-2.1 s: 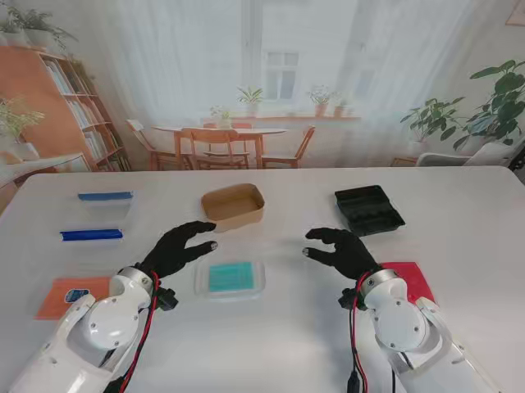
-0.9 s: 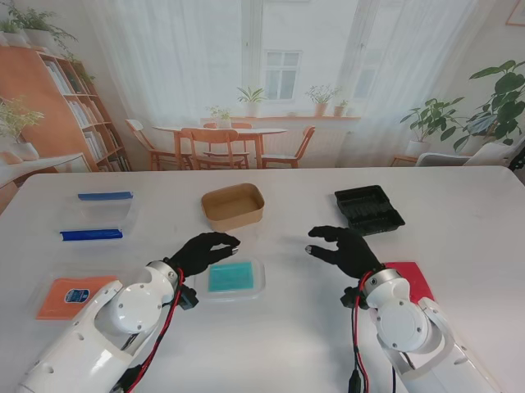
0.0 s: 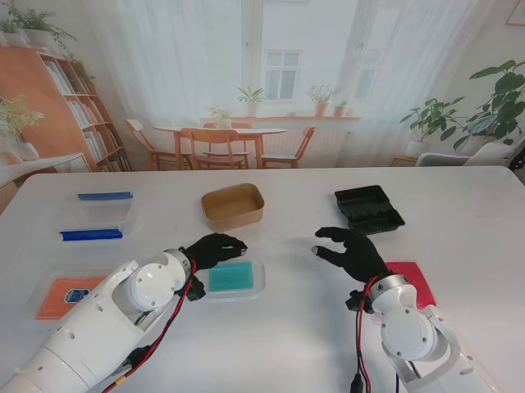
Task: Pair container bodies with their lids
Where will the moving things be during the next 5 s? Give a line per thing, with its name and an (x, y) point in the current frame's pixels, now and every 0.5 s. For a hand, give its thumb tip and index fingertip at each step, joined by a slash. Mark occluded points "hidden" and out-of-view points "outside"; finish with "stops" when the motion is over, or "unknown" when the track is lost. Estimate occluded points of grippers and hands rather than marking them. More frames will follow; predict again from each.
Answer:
clear lid with teal label: (231, 279) (231, 279) (230, 282) (227, 297) (221, 309) (222, 318) stops
left hand: (244, 251)/(246, 247) (243, 254)/(246, 250) (243, 264)/(247, 259) (245, 279)/(251, 275) (238, 290)/(241, 284) (234, 291)/(236, 284) (238, 270)/(239, 256) (243, 249)/(243, 229) (246, 231)/(245, 208) (243, 229)/(246, 212) (241, 227)/(247, 215)
right hand: (313, 250)/(316, 234) (314, 250)/(316, 234) (314, 249)/(317, 234) (314, 248)/(316, 233) (313, 248)/(316, 232) (313, 247)/(316, 232) (315, 247)/(318, 232) (317, 247)/(319, 232) (319, 248)/(321, 232) (322, 249)/(325, 233) (326, 251)/(328, 234)

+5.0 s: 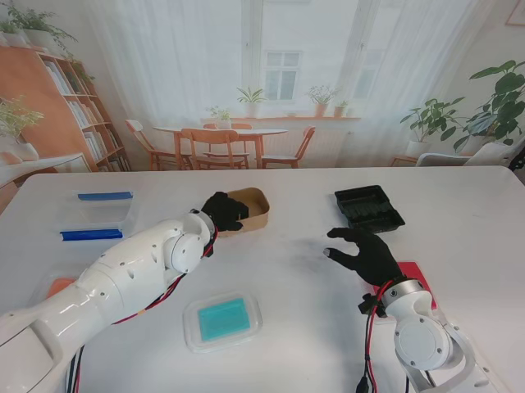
clear lid with teal label: (223, 322) (223, 322) (223, 322) (223, 322) (223, 322) (223, 322) (223, 322) (223, 322) (225, 321) (229, 319) (237, 317)
brown paper container: (239, 211) (240, 227) (238, 240) stops
left hand: (241, 227)/(247, 215) (237, 243)/(244, 234) (235, 260)/(242, 250) (239, 266)/(246, 251) (228, 260)/(234, 238) (200, 261)/(196, 254) (181, 289)/(168, 311) (183, 307)/(166, 333) (192, 307)/(174, 335) (205, 298)/(186, 326) (213, 292)/(195, 320)
right hand: (326, 251)/(328, 234) (323, 251)/(326, 234) (319, 251)/(321, 234) (316, 251)/(318, 234) (312, 252)/(314, 236) (302, 261)/(305, 254) (290, 276)/(298, 280) (283, 280)/(294, 286) (277, 284)/(290, 291) (273, 291)/(287, 300) (271, 292)/(286, 304)

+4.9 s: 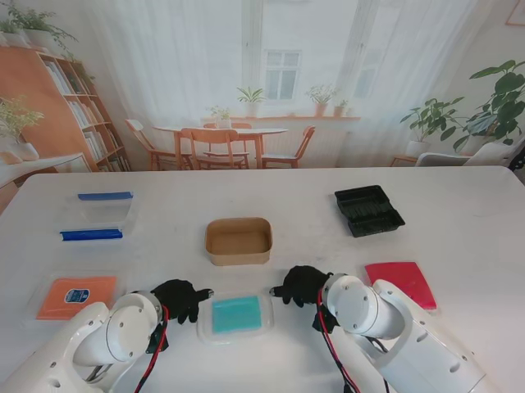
clear lid with teal label: (236, 317) (240, 316) (243, 316) (243, 316) (244, 315) (243, 314) (242, 314) (240, 312) (238, 309) (236, 305) (234, 302)
left hand: (212, 292)/(194, 321) (217, 291)/(199, 318) (219, 291)/(201, 319) (216, 295)/(198, 321) (220, 293)/(200, 322) (220, 291)/(201, 320) (220, 290)/(202, 318) (218, 287)/(201, 314) (217, 287)/(200, 312) (213, 283)/(198, 308) (211, 279)/(196, 305)
right hand: (272, 291)/(286, 303) (271, 295)/(285, 310) (271, 300)/(289, 318) (272, 299)/(290, 316) (268, 294)/(285, 313) (267, 293)/(282, 312) (266, 295)/(281, 315) (265, 295)/(280, 315) (264, 293)/(278, 314) (261, 288)/(275, 309) (259, 284)/(273, 306)

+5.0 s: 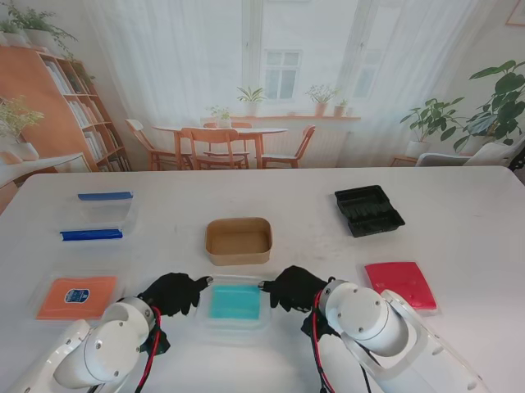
clear lid with teal label: (235, 302) (232, 295) (232, 282) (233, 270) (234, 259) (235, 249) (236, 240) (237, 234) stops
left hand: (211, 279)/(196, 305) (209, 274)/(194, 299) (209, 260)/(194, 285) (211, 248)/(196, 273) (212, 238)/(198, 263) (213, 228)/(200, 253) (215, 219)/(202, 244) (218, 211)/(204, 237) (219, 211)/(204, 236) (219, 210)/(205, 235) (220, 206)/(206, 233)
right hand: (259, 285)/(273, 306) (257, 277)/(271, 299) (255, 263)/(269, 284) (254, 250)/(268, 271) (254, 239)/(268, 261) (255, 227)/(268, 250) (256, 218)/(269, 241) (257, 214)/(270, 235) (258, 211)/(270, 233) stops

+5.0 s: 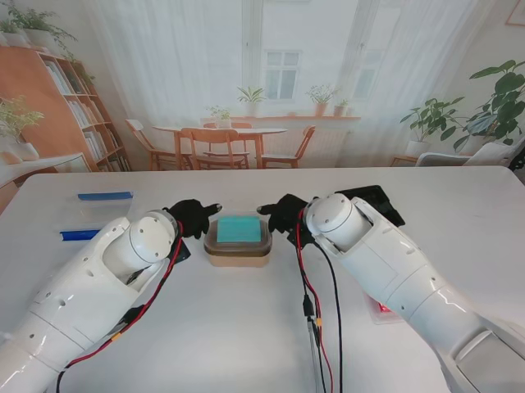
left hand: (220, 206)/(206, 233) (221, 206)/(206, 233) (221, 210)/(206, 237) (220, 213)/(205, 238) (219, 214)/(203, 240) (216, 214)/(201, 240) (214, 215)/(199, 241) (214, 215)/(199, 241) (214, 217)/(199, 242) (213, 219)/(198, 244) (213, 222)/(198, 247)
right hand: (258, 210)/(271, 231) (259, 210)/(272, 232) (258, 216)/(272, 237) (257, 217)/(272, 238) (257, 218)/(272, 238) (256, 219)/(272, 238) (256, 219)/(272, 237) (256, 220)/(273, 237) (256, 222)/(275, 238) stops

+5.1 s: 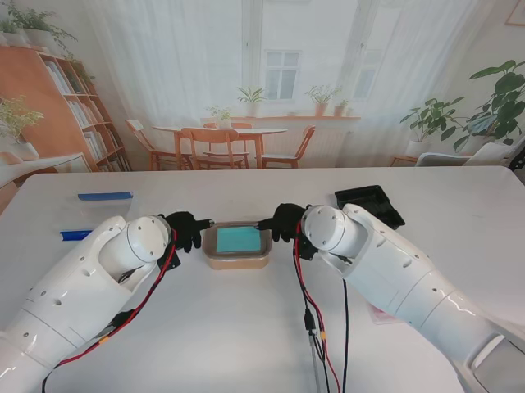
left hand: (212, 223)/(198, 247) (211, 223)/(196, 248) (206, 222)/(191, 245) (210, 225)/(201, 230) (216, 231)/(213, 219) (219, 248)/(221, 233) stops
right hand: (255, 226)/(276, 241) (257, 227)/(278, 241) (260, 228)/(280, 242) (260, 228)/(281, 242) (259, 228)/(281, 242) (260, 229)/(281, 242) (266, 231)/(283, 242) (274, 229)/(277, 216) (274, 245)/(271, 223) stops

